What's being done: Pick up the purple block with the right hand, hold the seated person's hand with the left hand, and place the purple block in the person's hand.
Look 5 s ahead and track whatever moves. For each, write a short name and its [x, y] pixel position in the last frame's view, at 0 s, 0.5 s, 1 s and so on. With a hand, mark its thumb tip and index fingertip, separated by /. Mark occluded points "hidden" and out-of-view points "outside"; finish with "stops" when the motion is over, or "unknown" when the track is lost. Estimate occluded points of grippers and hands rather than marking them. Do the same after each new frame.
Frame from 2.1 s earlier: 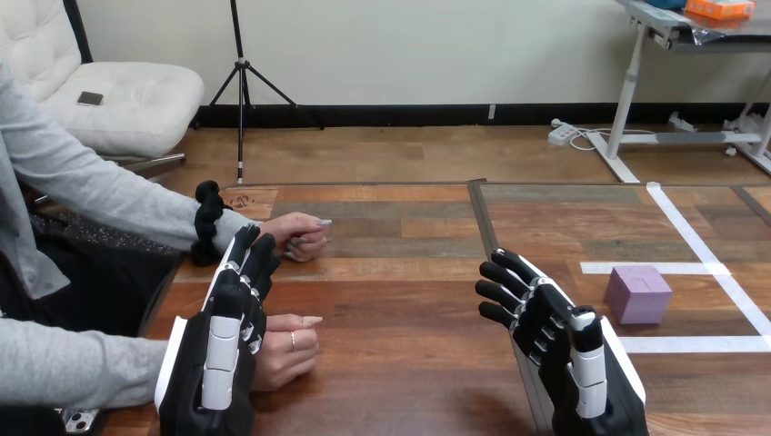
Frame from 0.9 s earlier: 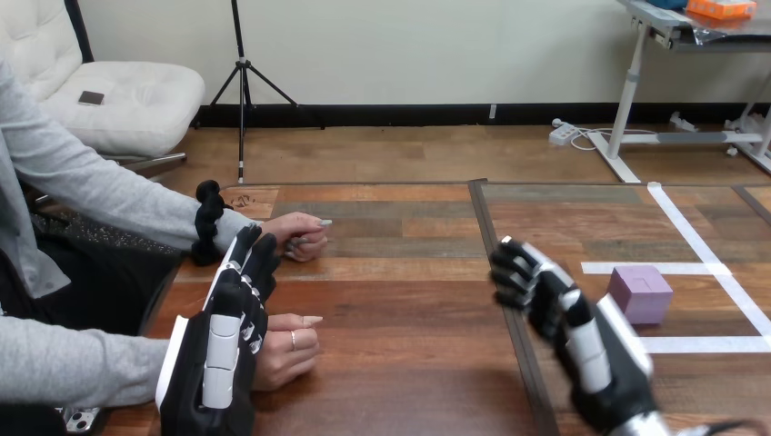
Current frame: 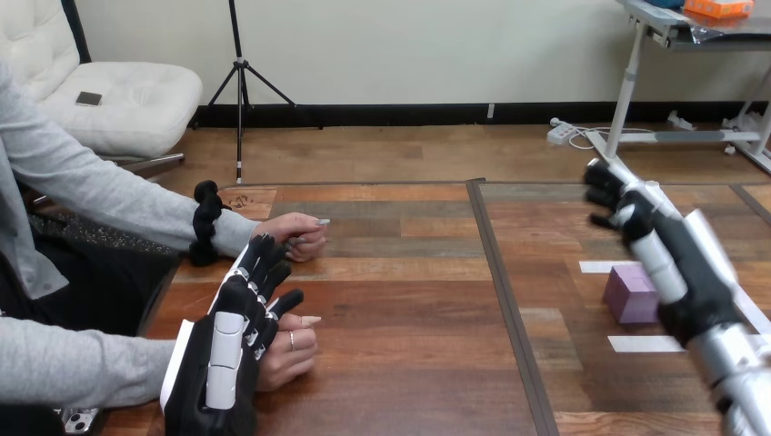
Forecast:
purple block: [637, 294] [637, 294] [637, 294] [637, 294] [637, 294] [637, 294] [637, 294] [637, 294] [637, 295] [633, 301] [631, 310]
left robot hand: [237, 278]/[264, 236] [241, 281]/[269, 237] [242, 271]/[272, 229] [242, 263]/[275, 220] [241, 260]/[273, 217] [240, 259]/[276, 217] [237, 265]/[274, 223] [238, 267]/[276, 225] [239, 268]/[281, 227] [240, 269]/[289, 230] [238, 269]/[293, 231]
right robot hand: [618, 214]/[592, 166] [629, 183]/[618, 141] [629, 174]/[639, 137] [624, 176]/[653, 142] [604, 222]/[646, 184] [592, 260]/[637, 223] [582, 281]/[630, 236] [580, 297]/[624, 248] [585, 309]/[623, 254] [592, 317]/[622, 261] [596, 311]/[624, 269]
human hand with ring on the left: [318, 319]/[313, 334] [318, 318]/[313, 332] [313, 311]/[308, 325] [306, 303]/[301, 318] [306, 303]/[301, 318] [302, 303]/[299, 318] stops
human hand with scrunchie on the right: [328, 222]/[302, 240] [328, 220]/[302, 238] [327, 217]/[303, 236] [325, 214]/[302, 235] [310, 219]/[298, 237] [306, 223]/[295, 238] stops

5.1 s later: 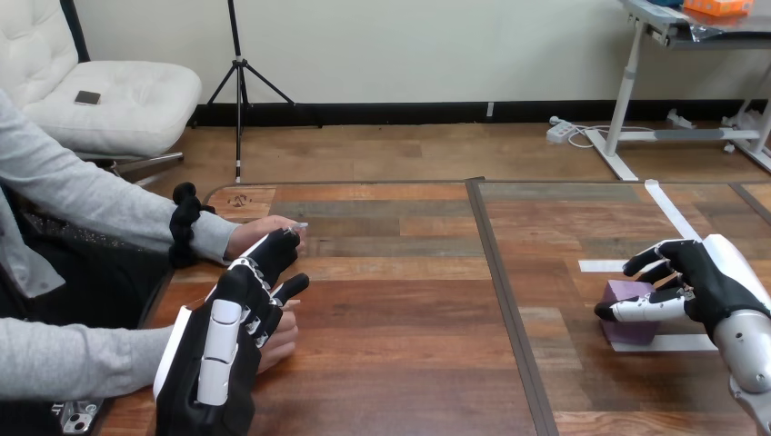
purple block: [630, 312] [627, 313] [624, 313] [618, 310] [609, 306] [603, 303] [597, 294] [593, 288] stops
left robot hand: [237, 269]/[294, 231] [236, 270]/[295, 232] [234, 271]/[296, 232] [248, 271]/[289, 227] [278, 274]/[277, 212] [300, 285]/[265, 201] [287, 310]/[250, 194] [273, 342]/[248, 210] [257, 378]/[250, 247] [237, 408]/[240, 288] [222, 417]/[227, 304]
right robot hand: [596, 310]/[624, 271] [592, 311]/[620, 274] [588, 312]/[617, 277] [582, 310]/[611, 275] [575, 307]/[602, 270] [568, 304]/[595, 267] [563, 296]/[589, 258] [560, 291]/[585, 252] stops

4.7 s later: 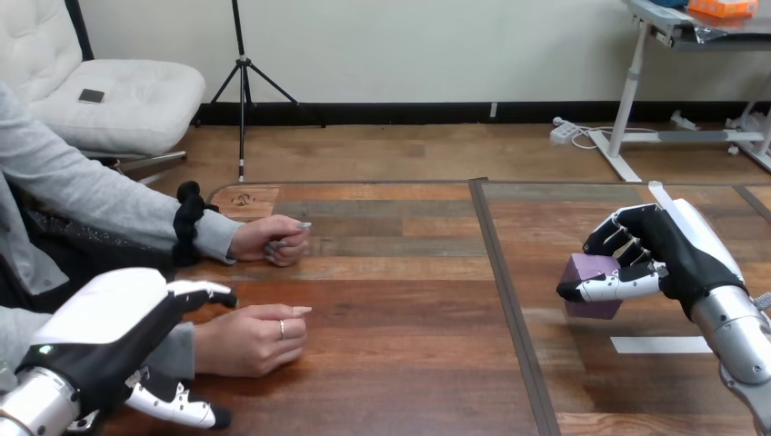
left robot hand: [229, 418]/[234, 302] [218, 416]/[223, 305] [205, 413]/[212, 305] [190, 411]/[194, 305] [179, 409]/[183, 302] [181, 405]/[189, 313] [183, 401]/[194, 323] [188, 392]/[196, 321] [193, 383]/[198, 319] [199, 375]/[201, 317] [205, 369]/[205, 315]
human hand with ring on the left: [308, 310]/[302, 324] [308, 310]/[302, 324] [308, 310]/[302, 324] [311, 310]/[304, 324] [312, 310]/[306, 325] [314, 311]/[308, 327] [317, 313]/[310, 329] [322, 319]/[314, 334] [328, 325]/[319, 339] [333, 330]/[323, 341] [338, 332]/[324, 330]

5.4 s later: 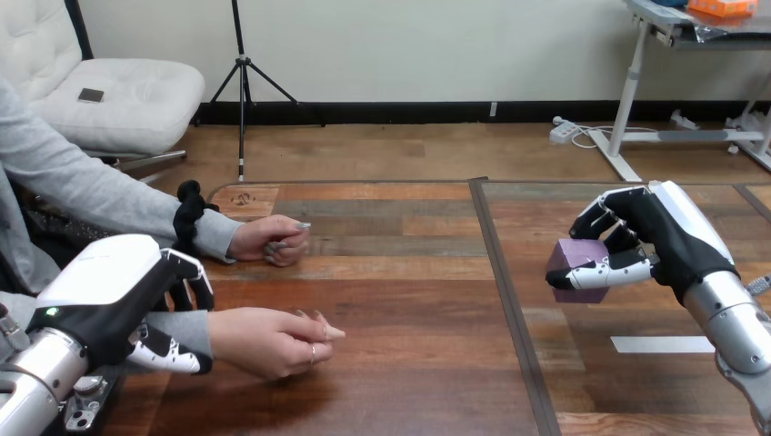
purple block: [578, 271] [571, 262] [561, 250] [536, 243] [509, 237] [488, 234] [467, 232] [447, 233] [426, 235] [417, 246] [418, 256]
left robot hand: [210, 364]/[208, 313] [219, 339]/[216, 284] [230, 323]/[226, 267] [247, 318]/[240, 261] [265, 313]/[257, 256] [282, 310]/[274, 254] [297, 310]/[290, 253] [307, 313]/[300, 256] [318, 316]/[310, 259] [323, 319]/[315, 262] [321, 322]/[315, 265]
right robot hand: [547, 278]/[572, 235] [540, 270]/[563, 226] [531, 260]/[554, 214] [506, 254]/[529, 207] [479, 250]/[501, 201] [459, 247]/[480, 198] [439, 247]/[459, 197] [419, 251]/[437, 199] [398, 256]/[415, 201] [389, 265]/[404, 211] [390, 275]/[404, 221]
human hand with ring on the left: [342, 334]/[325, 322] [350, 295]/[331, 284] [361, 274]/[337, 258] [378, 263]/[353, 265] [395, 251]/[372, 276] [411, 243]/[388, 279] [425, 239]/[402, 280] [430, 228]/[411, 275] [434, 217]/[420, 269] [437, 226]/[425, 276] [437, 238]/[427, 287]

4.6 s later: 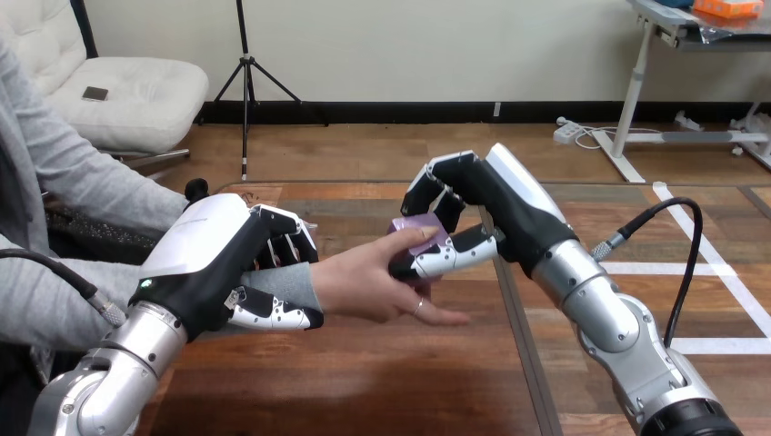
purple block: [417, 249] [418, 258] [418, 259] [416, 260] [412, 259] [414, 272] [410, 284] [392, 288] [337, 300] [278, 306] hidden
left robot hand: [323, 319]/[316, 263] [320, 323]/[314, 266] [320, 323]/[313, 266] [320, 323]/[312, 265] [328, 319]/[321, 253] [347, 303]/[333, 231] [360, 276]/[343, 205] [346, 231]/[348, 169] [306, 226]/[323, 159] [240, 249]/[286, 200] [244, 261]/[292, 214]
right robot hand: [389, 267]/[404, 214] [390, 277]/[404, 223] [389, 277]/[402, 223] [389, 277]/[397, 220] [386, 279]/[387, 209] [388, 259]/[387, 185] [405, 223]/[397, 157] [461, 184]/[425, 130] [519, 191]/[469, 125] [565, 190]/[516, 148] [573, 238]/[505, 196]
human hand with ring on the left: [437, 230]/[425, 279] [437, 240]/[428, 289] [437, 240]/[428, 290] [435, 239]/[427, 291] [428, 236]/[424, 290] [420, 247]/[414, 297] [419, 256]/[405, 303] [404, 264]/[394, 306] [340, 273]/[339, 314] [275, 283]/[281, 318] [254, 280]/[269, 314]

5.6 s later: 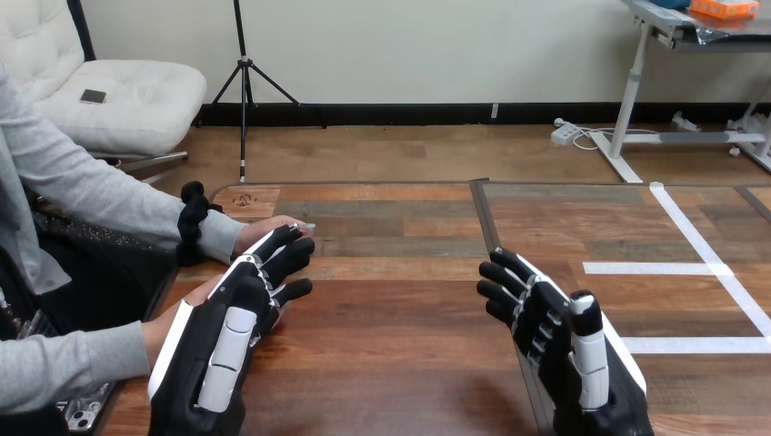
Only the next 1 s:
right robot hand: [582, 296]/[493, 253] [584, 309]/[491, 261] [586, 323]/[489, 268]

